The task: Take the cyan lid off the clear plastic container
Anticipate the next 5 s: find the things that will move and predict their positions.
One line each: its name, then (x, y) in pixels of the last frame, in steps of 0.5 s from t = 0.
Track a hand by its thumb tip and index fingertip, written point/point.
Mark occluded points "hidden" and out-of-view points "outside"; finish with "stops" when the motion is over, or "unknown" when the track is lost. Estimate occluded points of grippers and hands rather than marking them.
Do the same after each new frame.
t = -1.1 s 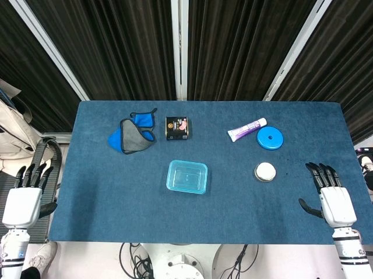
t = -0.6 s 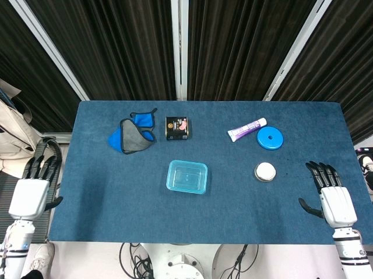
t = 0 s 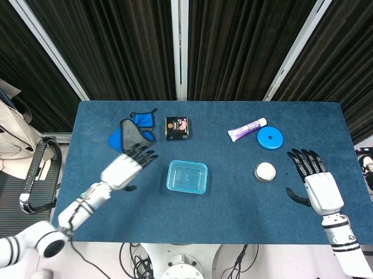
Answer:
cyan plastic lid: (187, 177) (187, 177) (187, 177) (187, 177) (190, 177) (193, 178) stops
clear plastic container: (187, 177) (187, 177) (187, 177) (187, 177) (190, 178) (193, 179) stops
left robot hand: (136, 187)/(158, 156) (166, 194)/(192, 165) (171, 193)/(194, 162) (173, 193)/(193, 160) (176, 192)/(193, 160) (180, 193)/(196, 161) stops
right robot hand: (287, 188)/(288, 153) (288, 191)/(290, 155) (284, 194)/(285, 159) (273, 196)/(269, 162) (250, 194)/(241, 164) (222, 197)/(210, 166) (211, 198)/(198, 168) (207, 198)/(194, 169) (206, 198)/(194, 167) (207, 197)/(195, 165) (207, 196)/(197, 164)

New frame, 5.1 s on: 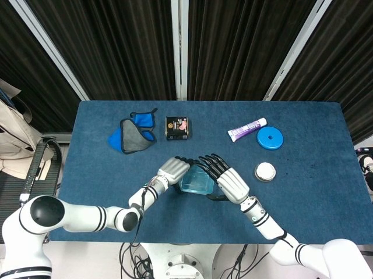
cyan plastic lid: (195, 177) (196, 177) (196, 177) (197, 178) (195, 177) (196, 176) (202, 176) (215, 173) (242, 163) (248, 150) (240, 142)
clear plastic container: (195, 178) (195, 178) (195, 178) (196, 181) (196, 181) (197, 181) (207, 181) (222, 182) stops
left robot hand: (182, 193)/(199, 162) (182, 193)/(199, 161) (182, 194)/(199, 161) (182, 197)/(200, 164) (181, 197)/(199, 162) (177, 194)/(195, 159) (166, 187)/(182, 152) (149, 176)/(160, 139) (132, 174)/(139, 137) (115, 178)/(119, 139) (93, 178)/(94, 138)
right robot hand: (207, 195)/(197, 164) (207, 194)/(198, 164) (207, 192)/(198, 167) (208, 189)/(201, 169) (210, 185)/(203, 177) (212, 184)/(203, 177) (216, 180)/(207, 174) (223, 170)/(216, 166) (245, 153)/(240, 148) (249, 143)/(242, 128) (250, 145)/(244, 118)

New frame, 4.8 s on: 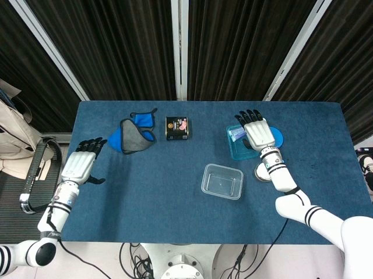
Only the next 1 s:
left robot hand: (105, 180)/(107, 141) (76, 174)/(74, 134) (56, 200)/(43, 159)
right robot hand: (244, 141)/(235, 116) (259, 152)/(257, 121) (301, 198)/(306, 164)

